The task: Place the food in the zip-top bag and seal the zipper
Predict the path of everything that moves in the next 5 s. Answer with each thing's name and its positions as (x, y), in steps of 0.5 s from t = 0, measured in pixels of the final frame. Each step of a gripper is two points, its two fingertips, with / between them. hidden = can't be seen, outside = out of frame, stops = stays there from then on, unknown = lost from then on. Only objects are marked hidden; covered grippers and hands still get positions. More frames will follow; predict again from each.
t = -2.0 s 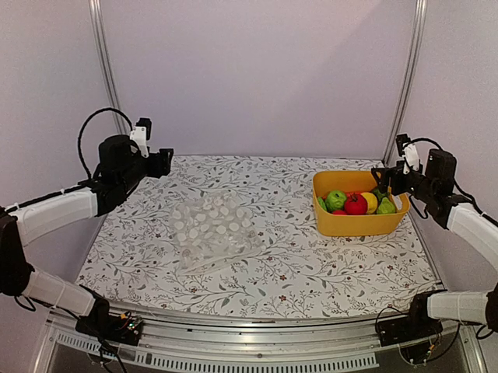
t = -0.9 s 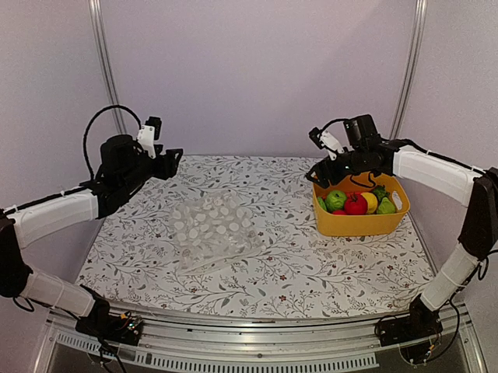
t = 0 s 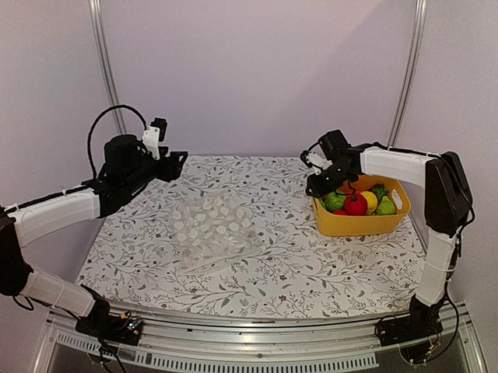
yellow plastic basket: (361, 205) (343, 204) (364, 213) stops
clear dotted zip-top bag: (213, 231) (213, 231) (213, 231) (213, 231) (213, 231) (213, 231) (213, 231) (236, 196) (255, 170) (267, 166) (272, 188)
red tomato: (356, 205) hidden (368, 212) stops
green apple: (335, 200) (333, 207) (350, 224) stops
yellow lemon: (367, 202) (350, 190) (359, 203) stops
robot's left gripper: (168, 150)/(187, 155) (173, 150)/(191, 155) (217, 170)/(232, 185) (222, 237)/(231, 253) (218, 244)/(225, 259) (224, 248)/(230, 264) (219, 252)/(221, 260) (225, 204)/(225, 204) (248, 163)/(248, 163) (261, 161)/(261, 161) (269, 165)/(269, 165)
robot's right gripper: (308, 194)/(313, 191) (330, 216)/(330, 216) (359, 245)/(365, 227) (341, 216)/(351, 199) (341, 208)/(352, 195) (341, 207)/(352, 194) (341, 208)/(352, 195) (338, 177)/(352, 165) (289, 161)/(301, 155) (277, 159)/(290, 154) (279, 146)/(290, 146)

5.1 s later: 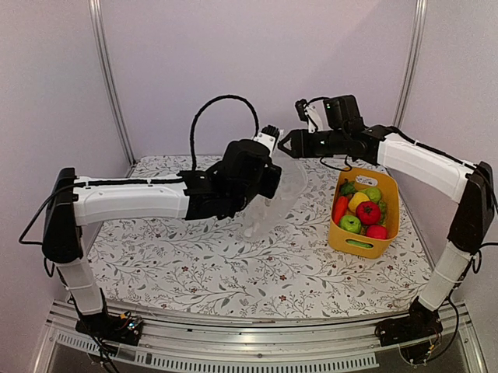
clear dotted zip-top bag: (273, 192) (273, 176) (274, 180) (276, 177) (284, 173) (282, 170) (267, 164) (241, 163) (234, 177) (243, 200) (243, 201)
robot's left gripper: (268, 164)/(268, 164) (266, 162)/(266, 162) (256, 160)/(272, 163) (251, 156)/(251, 156) (258, 164)/(277, 165) (265, 174)/(268, 174) (248, 155)/(248, 155) (213, 148)/(213, 148) (231, 172)/(231, 173) (237, 189)/(237, 189) (239, 189)/(239, 189)
robot's right gripper: (278, 147)/(291, 147) (281, 157)/(293, 156) (276, 160)/(276, 160) (282, 163)/(282, 163) (294, 158)/(294, 158) (296, 158)/(296, 158) (298, 159)/(304, 158) (328, 152)/(343, 138) (353, 189)/(374, 176) (355, 206)/(376, 194) (361, 218)/(382, 207)

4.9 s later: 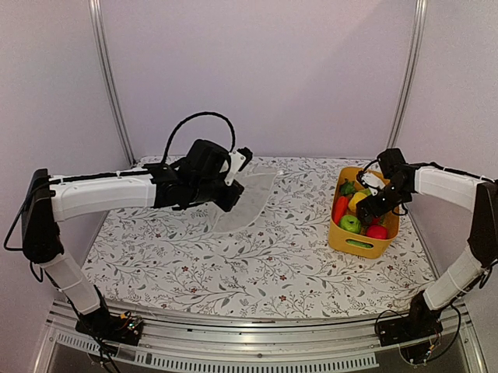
clear dotted zip-top bag: (243, 200) (245, 201) (253, 195) (282, 176) (298, 178) (286, 182) (287, 187) (256, 185) (243, 195) stops
red tomato: (368, 212) (366, 211) (366, 177) (330, 155) (310, 154) (301, 170) (271, 210) (241, 206) (230, 208) stops
robot's left gripper: (238, 189)/(238, 189) (240, 189)/(240, 189) (245, 186)/(245, 186) (273, 170)/(273, 170) (291, 163)/(291, 163) (288, 164)/(288, 164) (277, 169)/(277, 169) (238, 156)/(238, 156) (234, 177)/(234, 177) stops
robot's right gripper: (360, 217)/(382, 205) (362, 220)/(378, 211) (362, 190)/(378, 181) (333, 162)/(340, 147) (306, 167)/(313, 154) (300, 176)/(313, 165) (300, 172)/(317, 154) (349, 167)/(368, 155) (347, 204)/(363, 194) (342, 221)/(360, 210) (343, 227)/(358, 219)

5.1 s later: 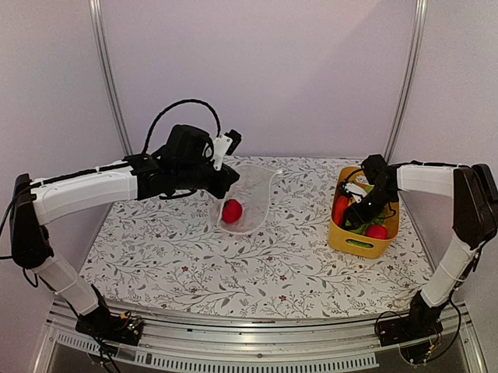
clear dotted zip-top bag: (244, 199) (249, 199) (276, 189) (287, 192) (289, 198) (282, 203) (281, 202) (278, 199) (279, 199) (268, 197) (246, 201)
red tomato: (231, 211) (235, 214) (270, 214) (273, 221) (266, 227) (255, 228) (254, 228) (255, 228) (258, 225) (255, 219) (232, 211)
green apple: (353, 224) (356, 182) (317, 155) (300, 181) (288, 210) (280, 221) (278, 218) (274, 218) (272, 224) (261, 221) (236, 219)
robot's left gripper: (237, 177)/(237, 177) (242, 176)/(242, 176) (264, 165)/(265, 165) (278, 162)/(278, 162) (276, 174)/(276, 174) (274, 172)/(274, 172) (268, 171)/(273, 171) (260, 181)/(272, 182) (263, 177)/(264, 177) (251, 171)/(251, 171) (244, 177)/(244, 177)
robot's right gripper: (344, 227)/(358, 219) (350, 184)/(363, 175) (314, 160)/(319, 144) (297, 171)/(304, 155) (293, 172)/(309, 149) (304, 190)/(318, 173) (302, 186)/(303, 185) (298, 177)/(298, 177) (300, 172)/(307, 169) (352, 168)/(364, 162) (353, 202)/(369, 195)

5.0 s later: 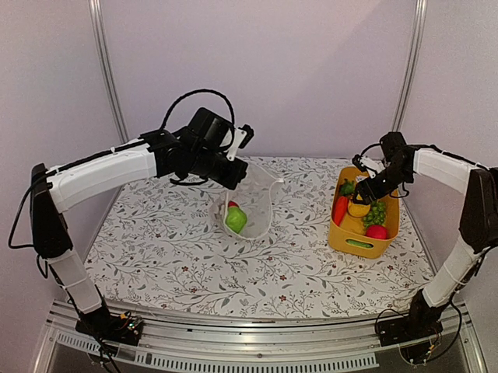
clear dotted zip-top bag: (246, 201) (246, 213) (248, 211) (270, 203) (279, 199) (279, 200) (282, 202) (283, 203) (280, 202) (279, 202) (277, 205)
red tomato: (232, 211) (237, 215) (240, 215) (261, 220) (270, 219) (271, 216) (269, 218) (266, 221) stops
green apple: (236, 219) (237, 229) (239, 229) (261, 227) (271, 224) (273, 222) (278, 222) (282, 224) (278, 226) (276, 228) (275, 229)
yellow lemon: (359, 205) (359, 206) (360, 205) (361, 173) (331, 168) (297, 180) (289, 181) (288, 189) (284, 205) (286, 208) hidden
robot's left gripper: (243, 175)/(243, 175) (248, 187)/(248, 187) (248, 185)/(248, 185) (257, 174)/(257, 174) (271, 170)/(271, 170) (275, 169)/(275, 169) (278, 171)/(278, 171) (277, 173)/(278, 173) (273, 170)/(275, 170) (272, 173)/(274, 172) (259, 176)/(273, 176)
robot's right gripper: (354, 201)/(369, 193) (350, 205)/(368, 198) (352, 207)/(368, 202) (360, 173)/(374, 165) (331, 173)/(335, 157) (291, 195)/(295, 176) (284, 193)/(294, 172) (282, 196)/(297, 173) (294, 205)/(298, 181) (287, 239)/(285, 216) (280, 221)/(280, 221)

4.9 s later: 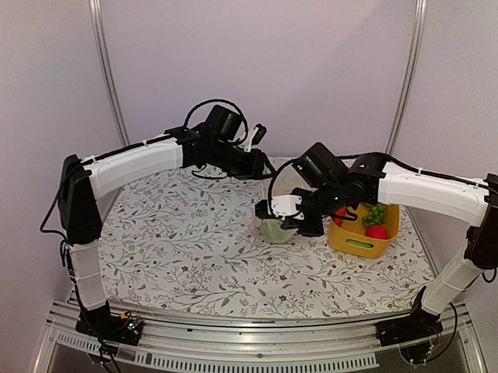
clear dotted zip-top bag: (279, 204) (274, 210) (270, 216) (268, 216) (270, 211) (270, 211) (269, 212) (269, 212) (269, 210) (267, 213) (265, 216)
red tomato: (268, 222) (264, 229) (259, 236) (257, 236) (259, 231) (258, 231) (258, 231) (259, 231) (259, 228) stops
green apple: (276, 228) (271, 231) (266, 234) (259, 235) (253, 237) (254, 240) (254, 240) (255, 240) (255, 236) (247, 234) (247, 234)
robot's left gripper: (266, 175)/(274, 174) (251, 172)/(259, 172) (241, 184)/(255, 185) (247, 185)/(248, 185) (247, 180)/(254, 181) (251, 187)/(255, 188) (256, 186)/(259, 187) (250, 187)/(258, 189) (252, 193)/(252, 193) (252, 188)/(252, 188) (254, 195)/(254, 195)
robot's right gripper: (283, 228)/(283, 227) (272, 211)/(272, 211) (268, 209)/(268, 209) (264, 213)/(265, 204) (321, 164)/(327, 151) (342, 181)/(350, 171) (282, 178)/(289, 163) (283, 175)/(283, 175) (282, 174)/(284, 171) (314, 161)/(323, 150) (362, 189)/(375, 181)

